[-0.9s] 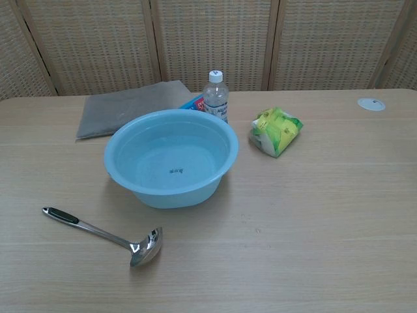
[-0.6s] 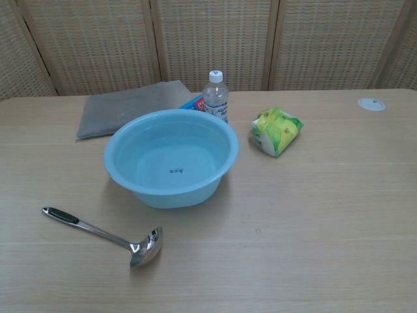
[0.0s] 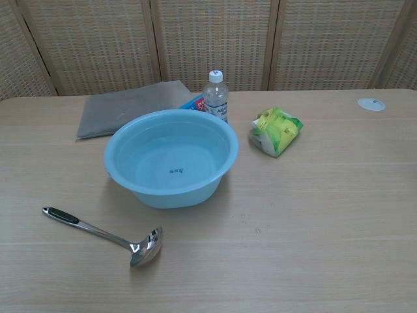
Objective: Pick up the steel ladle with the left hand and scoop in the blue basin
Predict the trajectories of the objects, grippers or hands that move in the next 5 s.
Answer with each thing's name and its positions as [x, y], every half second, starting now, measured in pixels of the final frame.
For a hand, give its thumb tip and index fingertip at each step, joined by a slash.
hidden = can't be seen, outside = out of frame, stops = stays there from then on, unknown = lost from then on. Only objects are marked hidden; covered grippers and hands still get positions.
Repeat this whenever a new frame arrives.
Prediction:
steel ladle with black handle: [109, 237] [109, 237] [109, 237] [109, 237] [109, 237] [109, 237] [109, 237] [109, 236] [102, 232] [86, 205] [107, 147]
five-fingered robot hand: outside [0, 210]/[37, 186] [33, 222]/[61, 200] [49, 222]/[72, 205] [62, 223]/[79, 211] [70, 227]/[83, 217] [76, 226]/[86, 218] [77, 225]/[84, 218] [64, 210]/[72, 204] [44, 179]/[52, 171] [63, 120]/[72, 114]

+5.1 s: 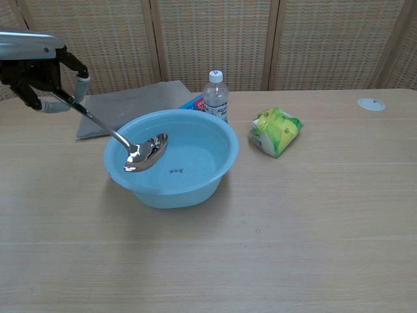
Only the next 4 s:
steel ladle with black handle: [113, 134] [143, 123] [158, 143] [165, 147] [170, 150] [171, 141] [167, 118] [159, 105] [147, 93]
five-fingered robot hand: [69, 108]/[78, 102] [106, 101]/[112, 97] [128, 119]/[135, 116] [136, 124]/[143, 120] [144, 126]/[150, 122] [144, 115]/[150, 111] [135, 92]/[142, 89] [126, 75]/[133, 71] [113, 60]/[121, 56]

